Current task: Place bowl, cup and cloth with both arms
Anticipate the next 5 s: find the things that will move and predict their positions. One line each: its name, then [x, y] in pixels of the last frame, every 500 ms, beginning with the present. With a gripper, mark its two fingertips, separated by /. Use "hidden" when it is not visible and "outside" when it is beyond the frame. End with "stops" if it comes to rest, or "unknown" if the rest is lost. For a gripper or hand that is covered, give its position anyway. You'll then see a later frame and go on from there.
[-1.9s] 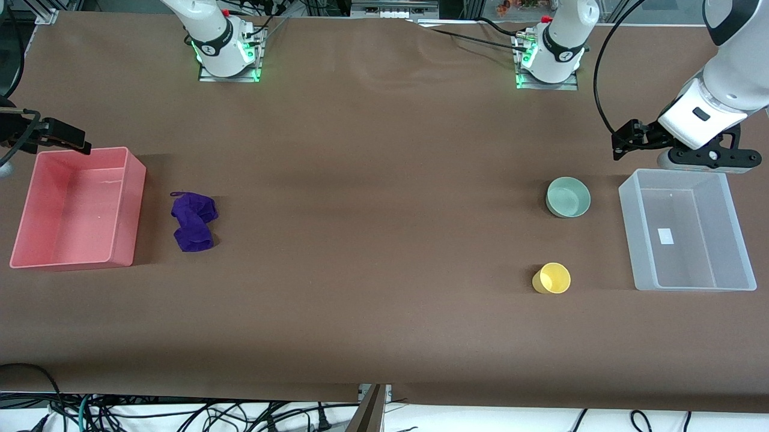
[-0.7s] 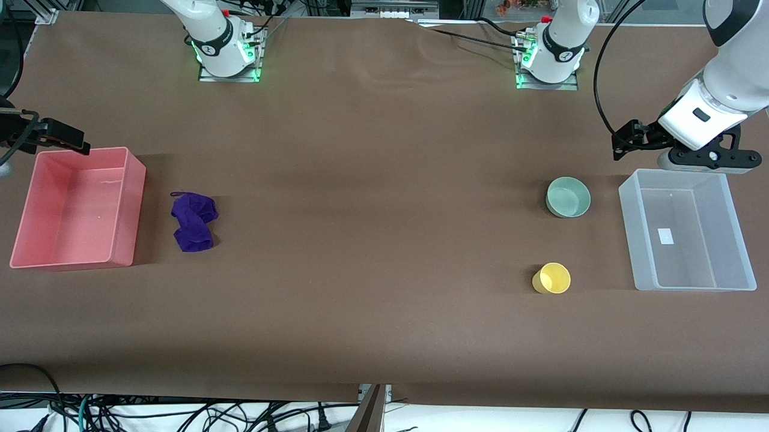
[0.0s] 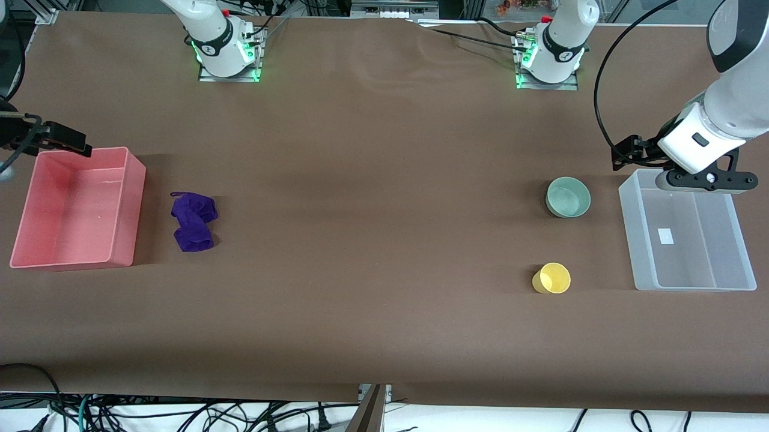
purple cloth: [193, 221] [193, 221] [193, 221] [193, 221] [193, 221] [185, 214] [136, 197] [69, 177] [73, 180] [94, 188] [101, 191]
pale green bowl: [568, 197] [568, 197] [568, 197] [568, 197] [568, 197] [567, 197] [584, 194] [609, 189] [634, 198] [659, 211] [667, 215]
robot's left gripper: [616, 165]/[662, 168] [615, 163]/[661, 166] [609, 154]/[651, 164] [583, 183]/[613, 203] [569, 199]/[589, 225] [563, 201]/[576, 220] [573, 214]/[573, 215] [614, 208]/[614, 209] [693, 216]/[693, 217] [678, 231]/[679, 233] [686, 228]/[700, 247]
robot's right gripper: [40, 152]/[88, 153] [88, 184]/[130, 184] [129, 202]/[166, 202] [155, 210]/[187, 209] [171, 212]/[194, 212] [173, 208]/[174, 208] [108, 178]/[109, 178] [27, 160]/[28, 160] [76, 182]/[77, 182] [87, 186]/[88, 186] [66, 191]/[85, 187]

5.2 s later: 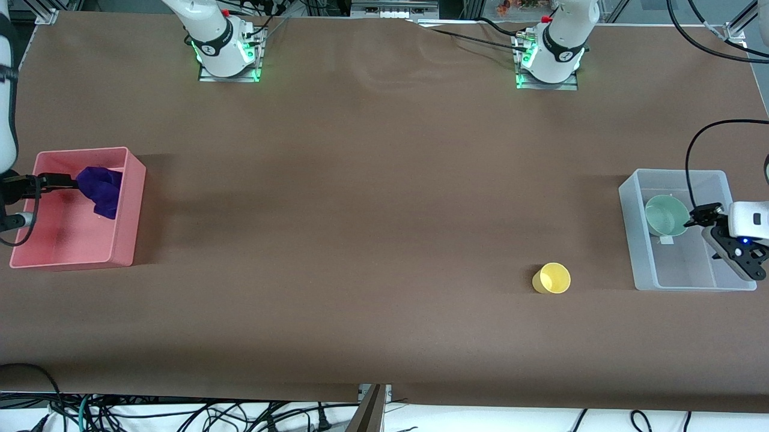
yellow cup: [552, 278] [552, 278] [552, 278] [555, 280] [594, 259] [647, 227] [678, 200] [670, 199] [669, 204] stops
robot's left gripper: [687, 225]/[713, 253] [603, 262]/[636, 278] [561, 278]/[592, 287] [563, 282]/[573, 285] [575, 272]/[576, 272] [663, 229]/[665, 230] [690, 207]/[691, 208] [678, 205]/[679, 206] [682, 214]/[683, 215] [683, 214]/[684, 215] [691, 215]/[693, 216]
robot's right gripper: [44, 193]/[77, 185] [79, 183]/[122, 180] [81, 164]/[129, 159] [37, 157]/[89, 155] [33, 154]/[85, 153] [33, 153]/[85, 152] [33, 154]/[85, 152] [33, 154]/[85, 153] [39, 155]/[90, 153] stops

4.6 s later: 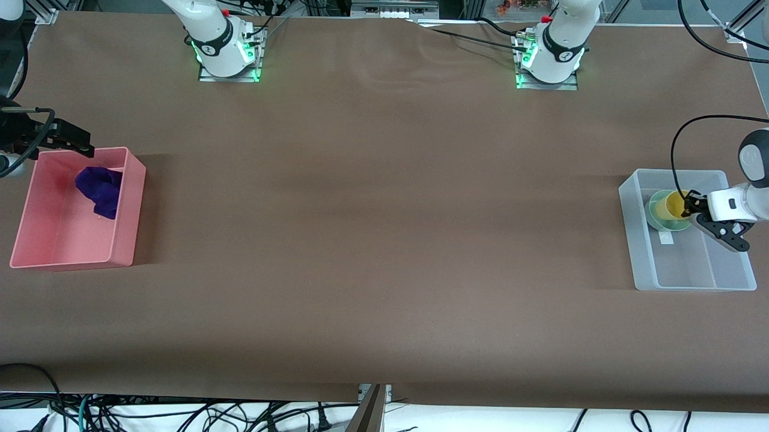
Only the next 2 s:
robot's left gripper: [686, 213]/[687, 215] [690, 215]/[691, 216] [685, 209]/[702, 221] [679, 190]/[714, 210] [655, 182]/[700, 195]

